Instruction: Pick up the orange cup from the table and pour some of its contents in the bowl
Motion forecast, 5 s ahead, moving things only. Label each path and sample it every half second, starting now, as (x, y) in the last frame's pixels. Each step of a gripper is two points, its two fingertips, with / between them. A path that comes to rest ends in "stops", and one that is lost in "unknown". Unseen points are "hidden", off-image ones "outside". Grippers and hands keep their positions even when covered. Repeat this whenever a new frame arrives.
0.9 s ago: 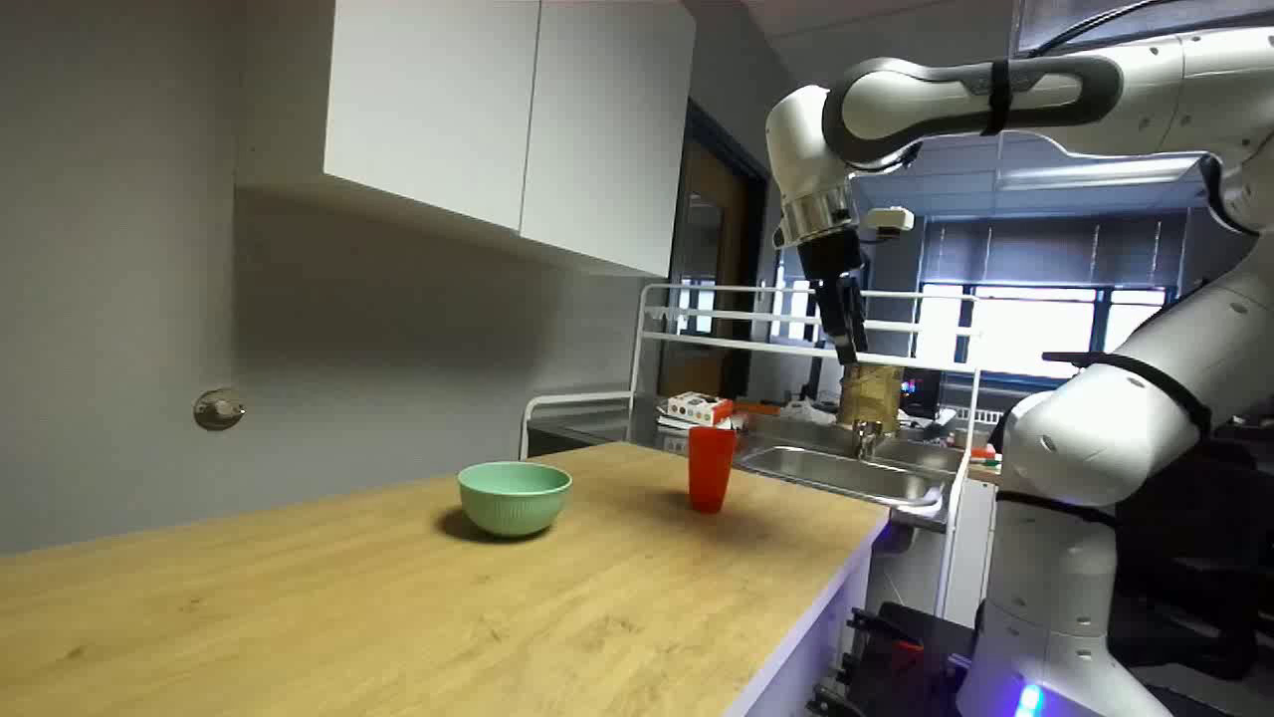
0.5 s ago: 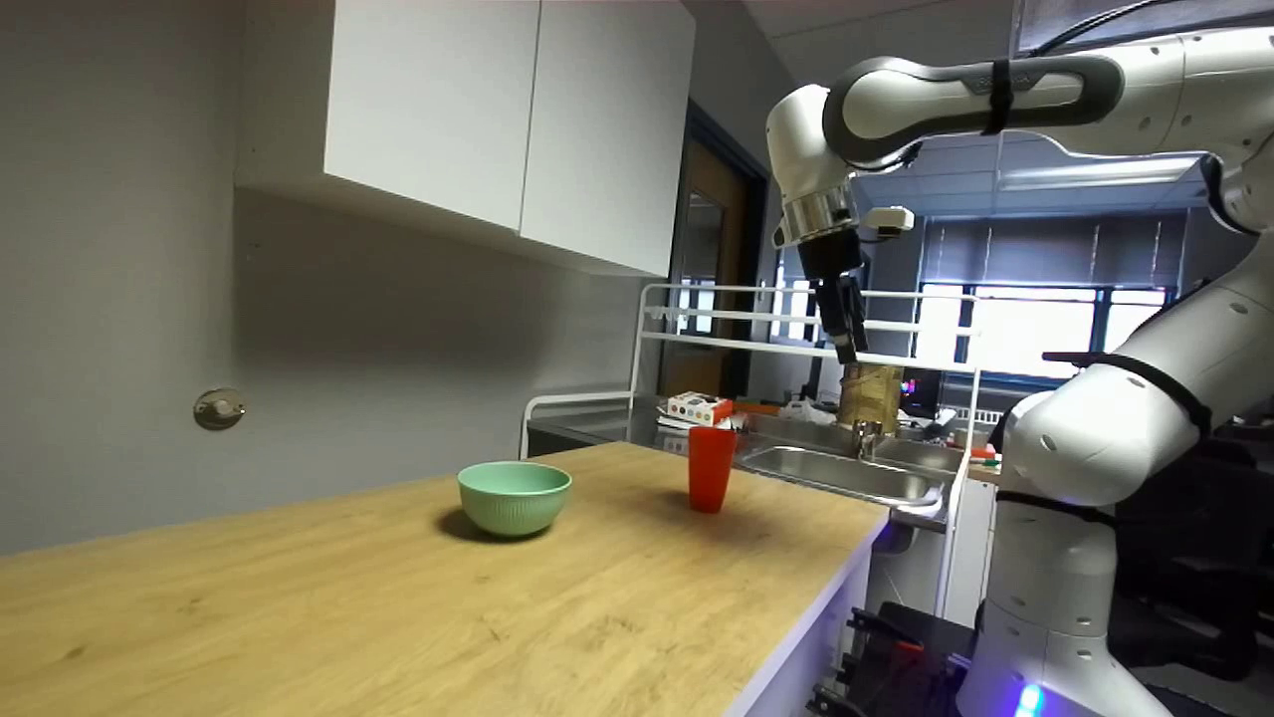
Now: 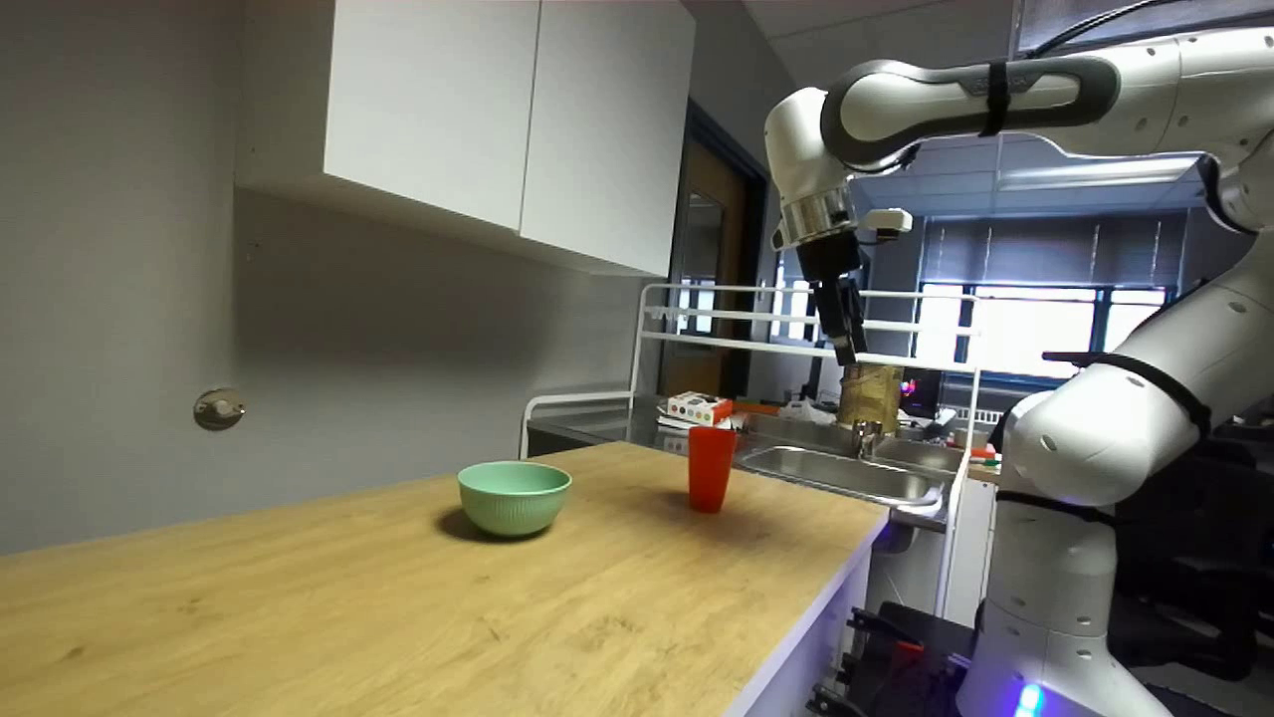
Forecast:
orange plastic cup: (711, 468) (711, 468) (711, 468) (711, 468) (711, 469) (718, 470) (719, 467) (699, 452) (663, 414) (625, 411) (588, 408)
gripper: (858, 350)/(847, 362) (823, 375)/(804, 385) (795, 410)/(763, 415) (771, 424)/(730, 421) (767, 438)/(725, 436) (754, 452)/(738, 451) (742, 447)/(740, 447) (720, 427)/(718, 428) (683, 386)/(681, 386) (643, 380)/(641, 381) (607, 375)/(605, 377)

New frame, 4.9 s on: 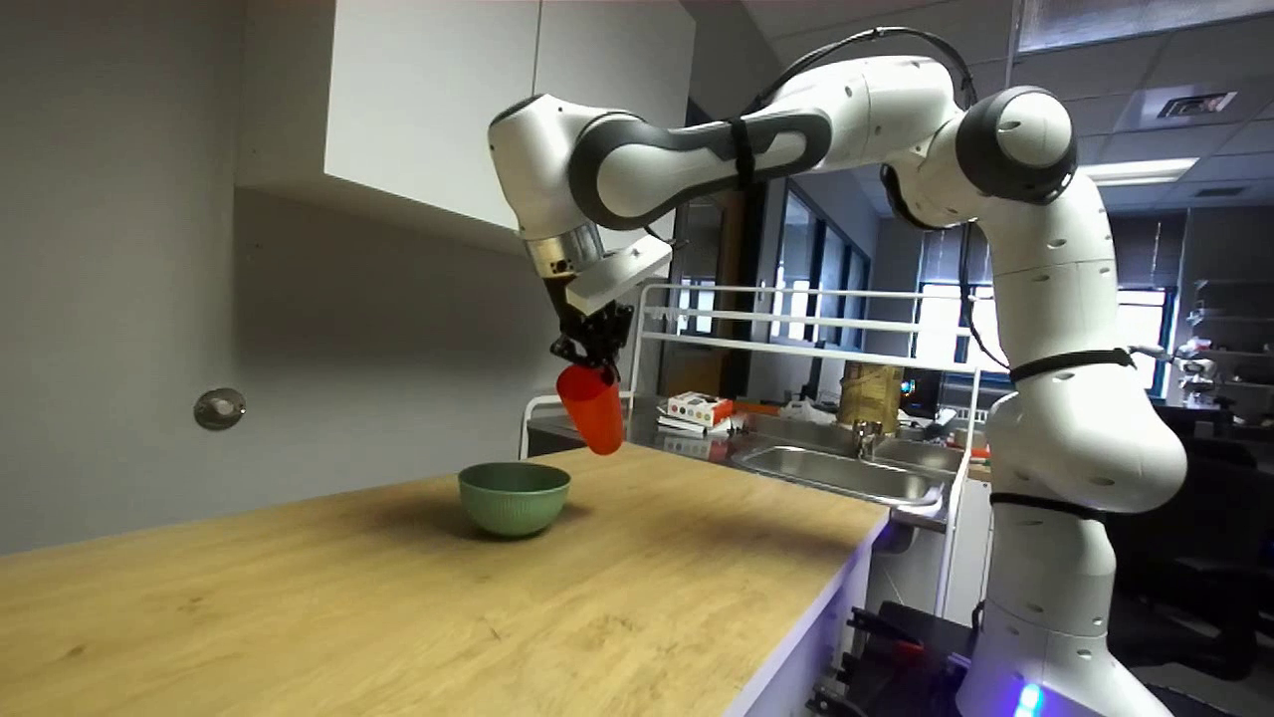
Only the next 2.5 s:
orange plastic cup: (591, 408) (567, 406) (553, 396) hidden hidden hidden
gripper: (612, 377)/(610, 379) (577, 369)/(575, 371) (563, 369)/(562, 371) (555, 357)/(553, 359) stops

